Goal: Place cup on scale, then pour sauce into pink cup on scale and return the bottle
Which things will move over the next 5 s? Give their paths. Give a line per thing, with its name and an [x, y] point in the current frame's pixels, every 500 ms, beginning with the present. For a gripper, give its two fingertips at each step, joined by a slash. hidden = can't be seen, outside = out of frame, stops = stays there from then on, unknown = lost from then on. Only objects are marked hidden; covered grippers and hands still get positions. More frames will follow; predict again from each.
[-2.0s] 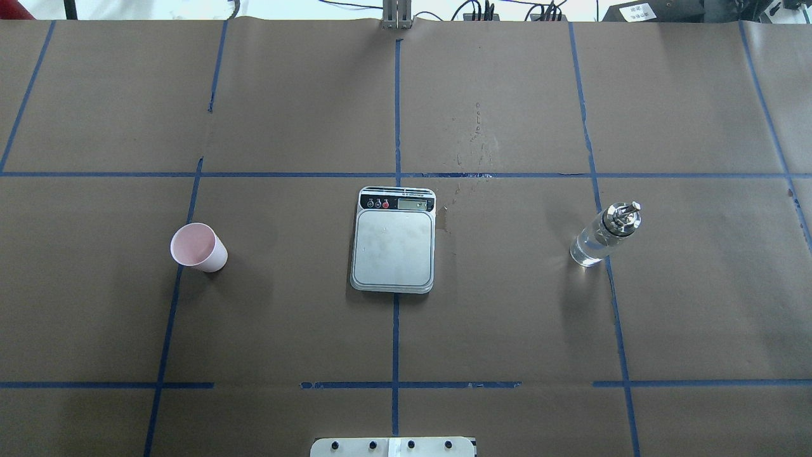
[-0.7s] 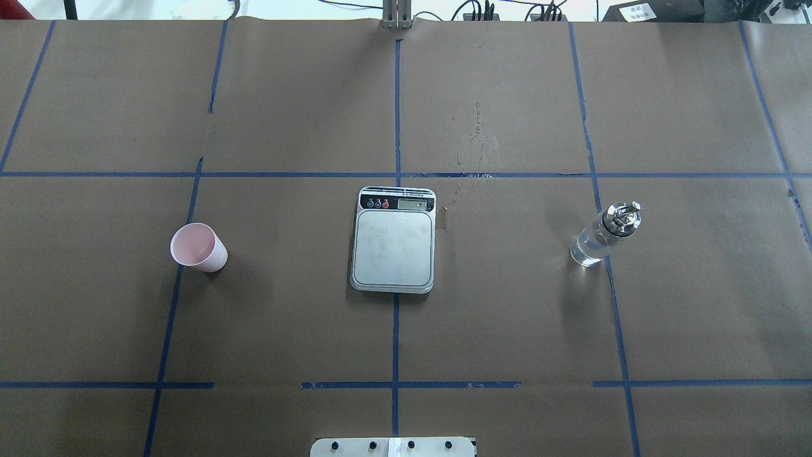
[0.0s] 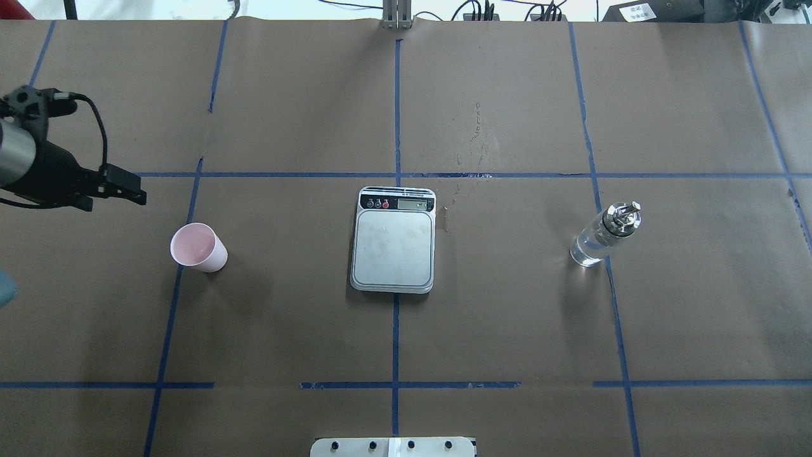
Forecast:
pink cup: [199, 248] [199, 248] [199, 248] [228, 244] [286, 236] [345, 227] [392, 240] stops
robot's left gripper: [89, 204]/[139, 199] [128, 231]/[177, 228] [152, 249]/[196, 248] [178, 256]/[189, 256] [231, 235]/[232, 234] [323, 234]/[325, 233] [369, 248]/[371, 248] [380, 246]/[382, 246] [379, 246]/[381, 245] [371, 248]/[382, 244] [330, 248]/[380, 230]

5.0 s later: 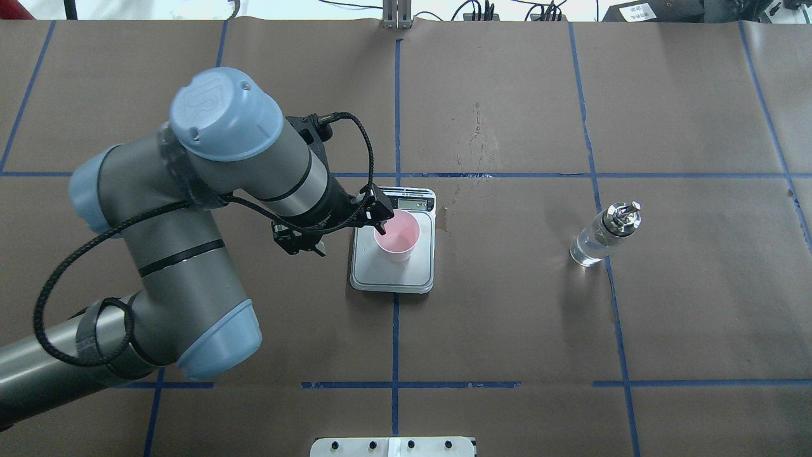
robot's left gripper: [328, 248]/[379, 230] [307, 236]/[362, 219] [282, 208]/[337, 196] [182, 159]/[237, 165] [98, 139]/[155, 155] [89, 138]/[146, 154] stops
robot's right gripper: outside [766, 203]/outside [669, 243]/[725, 250] [608, 273]/[666, 277] [582, 262]/[638, 267] [574, 250]/[626, 255] [578, 243]/[630, 247] [576, 245]/[626, 248] [578, 247]/[628, 249] [582, 241]/[633, 242] [582, 235]/[632, 237]

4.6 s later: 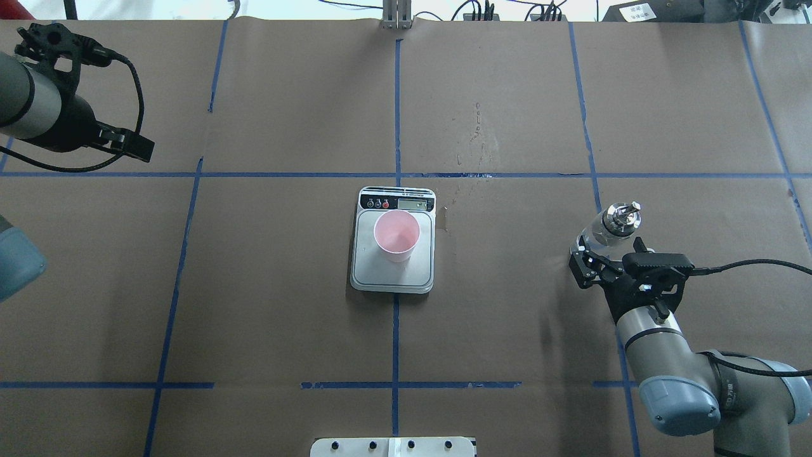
clear glass bottle with metal spout: [604, 235] [604, 235] [604, 235] [604, 235] [603, 232] [584, 224] [547, 219] [501, 218] [497, 217] [496, 212] [488, 199]
robot's right gripper: [583, 239]/[634, 240] [581, 234]/[631, 236] [580, 230]/[630, 232] [581, 225]/[630, 228] [583, 221]/[618, 223] [561, 210]/[596, 207] [524, 213]/[560, 207] [481, 219]/[517, 209] [475, 220]/[509, 205] [478, 211]/[506, 190] [476, 196]/[498, 174]

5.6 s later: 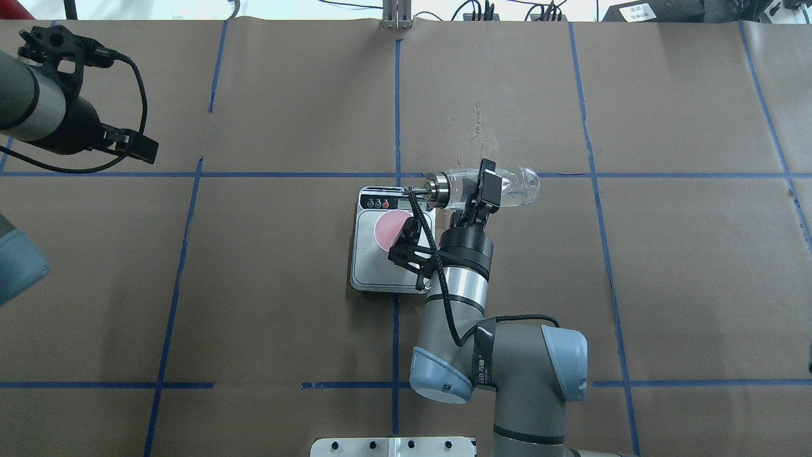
clear glass bottle with metal spout: [480, 189] [478, 185] [479, 182] [480, 179] [481, 176] [482, 174] [482, 174] [482, 173] [480, 172] [485, 173] [494, 179]
robot's right gripper: [472, 184]/[488, 162] [472, 181]/[484, 160] [474, 177]/[481, 156] [477, 175]/[480, 154] [479, 172]/[478, 152] [482, 171]/[477, 151] [483, 171]/[474, 152] [483, 170]/[474, 152] [482, 169]/[472, 151] [482, 168]/[472, 149] [496, 175]/[495, 157]

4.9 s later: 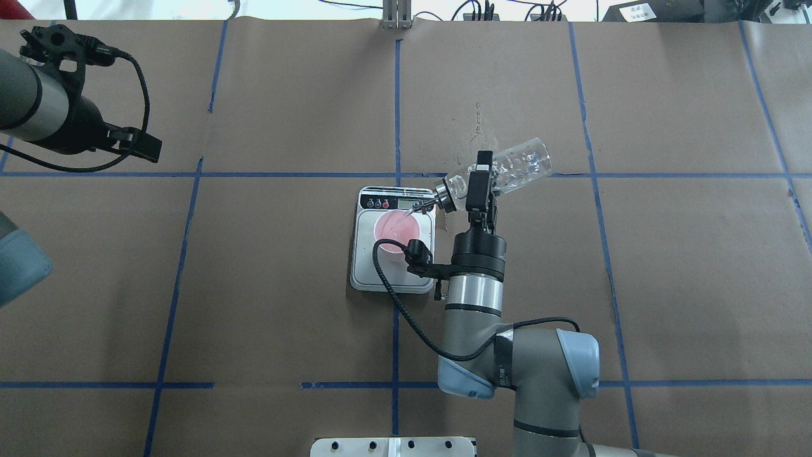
clear glass bottle with metal spout: [491, 175] [504, 192] [493, 201] [496, 214] [541, 229] [589, 235] [619, 241] [617, 242] [617, 241] [622, 235] [623, 237]
robot's left gripper: [96, 145]/[154, 156] [100, 146]/[158, 156] [101, 147]/[159, 157] [101, 147]/[159, 157] [101, 146]/[159, 157] [101, 147]/[159, 156] [102, 148]/[160, 157] [102, 148]/[161, 157] [103, 148]/[161, 157] [111, 157]/[169, 164] [113, 159]/[170, 165]
robot's right gripper: [490, 172]/[487, 153] [498, 186]/[508, 169] [480, 193]/[505, 178] [472, 195]/[506, 186] [517, 211]/[552, 205] [564, 216]/[598, 212] [597, 223]/[632, 218] [593, 226]/[627, 221] [592, 227]/[626, 222] [596, 220]/[630, 215] [595, 222]/[630, 216]

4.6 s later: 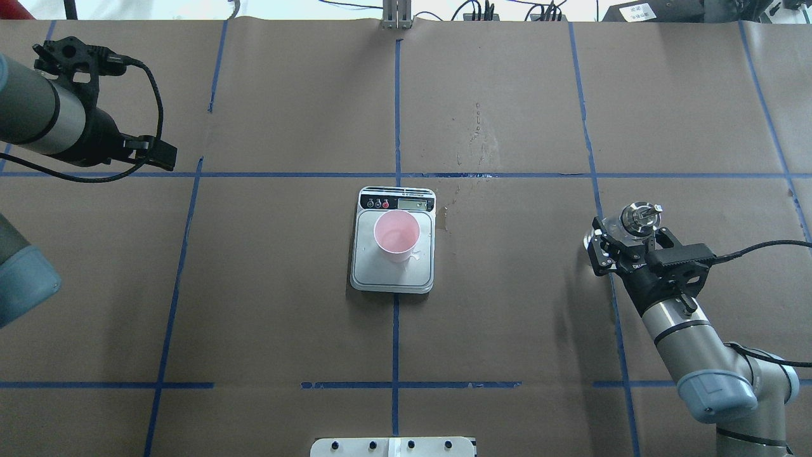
robot's right gripper: [597, 219]/[631, 214] [597, 225]/[631, 219] [596, 233]/[630, 228] [595, 238]/[643, 231] [596, 240]/[644, 233] [595, 248]/[643, 240] [599, 262]/[647, 253] [608, 284]/[655, 273] [637, 308]/[684, 296] [689, 314]/[735, 301] [712, 278]/[757, 268]

